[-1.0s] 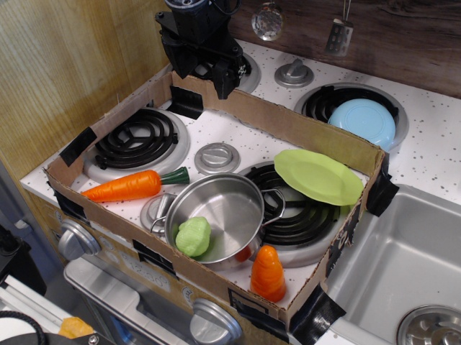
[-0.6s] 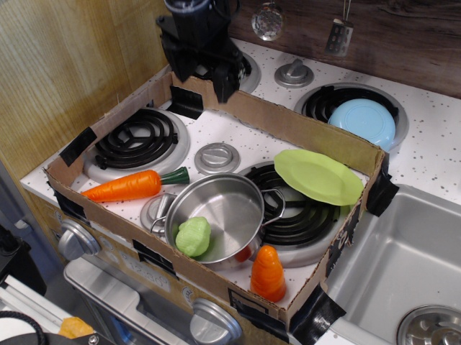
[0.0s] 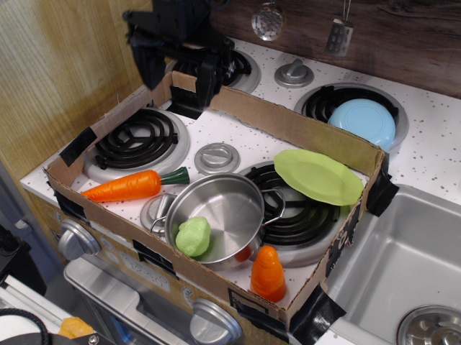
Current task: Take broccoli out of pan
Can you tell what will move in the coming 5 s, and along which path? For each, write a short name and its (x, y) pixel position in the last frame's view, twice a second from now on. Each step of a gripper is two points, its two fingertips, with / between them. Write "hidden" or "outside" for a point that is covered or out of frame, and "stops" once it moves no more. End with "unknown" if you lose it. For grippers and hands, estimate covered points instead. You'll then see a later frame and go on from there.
green toy broccoli: (193, 236) (193, 236) (193, 236) (193, 238) (194, 239) (195, 240) (200, 215) (206, 157) (193, 114) (143, 117) (138, 132)
black robot gripper: (152, 88)/(204, 106) (160, 151)/(219, 161) (187, 191)/(245, 197) (186, 220)/(244, 225) (177, 230)/(234, 234) (178, 238)/(227, 241) (185, 209)/(218, 215) (192, 148)/(222, 156) (182, 106)/(206, 119) (134, 106)/(156, 122) (121, 114)/(151, 138)

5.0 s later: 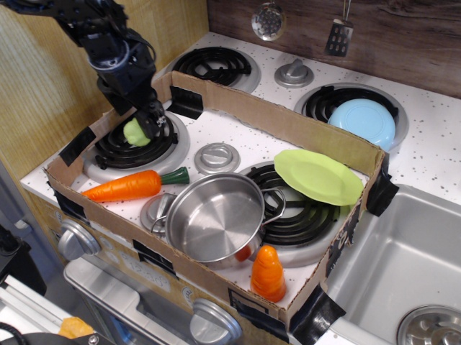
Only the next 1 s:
green toy broccoli: (138, 132) (129, 89) (126, 68)
black robot gripper: (121, 114)/(151, 138) (109, 63)/(144, 96) (102, 37)/(141, 75)

